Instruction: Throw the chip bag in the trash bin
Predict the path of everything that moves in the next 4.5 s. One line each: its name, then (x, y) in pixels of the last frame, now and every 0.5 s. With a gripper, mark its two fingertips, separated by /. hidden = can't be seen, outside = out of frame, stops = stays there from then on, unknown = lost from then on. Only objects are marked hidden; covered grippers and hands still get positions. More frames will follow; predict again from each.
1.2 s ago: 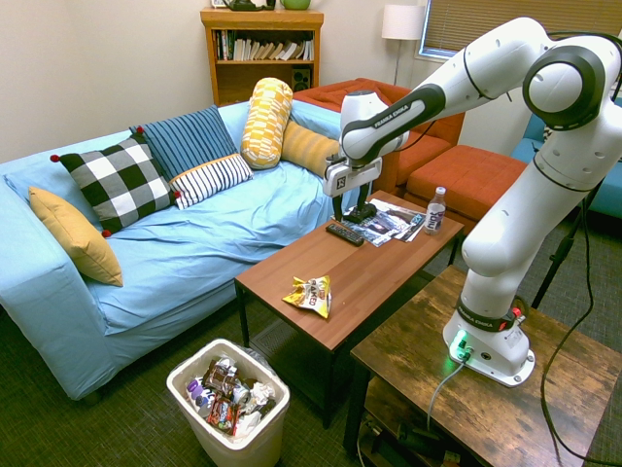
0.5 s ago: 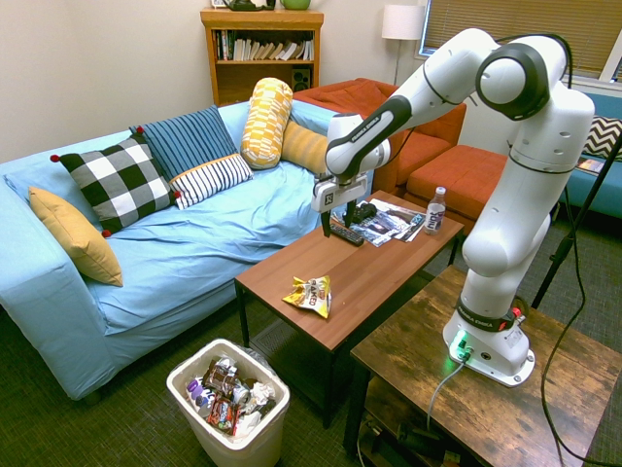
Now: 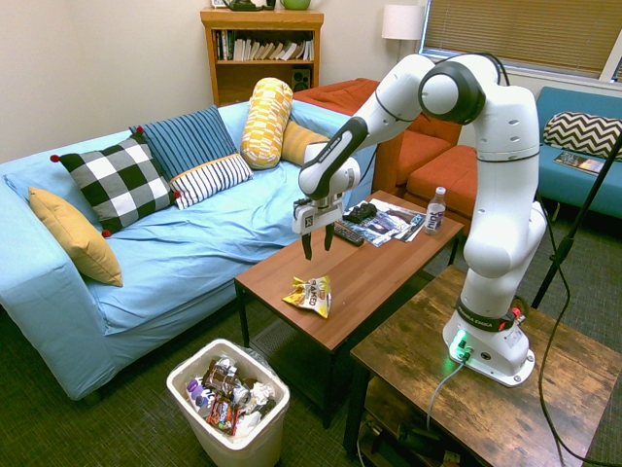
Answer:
yellow chip bag: (310, 296) (310, 296) (310, 296) (310, 296) (311, 294) (303, 289) (274, 296) (248, 322) (233, 359) (230, 384)
robot gripper: (309, 260)/(328, 251) (302, 284)/(320, 273) (303, 294)/(321, 281) (302, 297)/(318, 283) (305, 295)/(315, 286) (302, 288)/(306, 284) (273, 293)/(276, 290) (247, 320)/(250, 317) (230, 349)/(234, 344) (226, 352)/(234, 341)

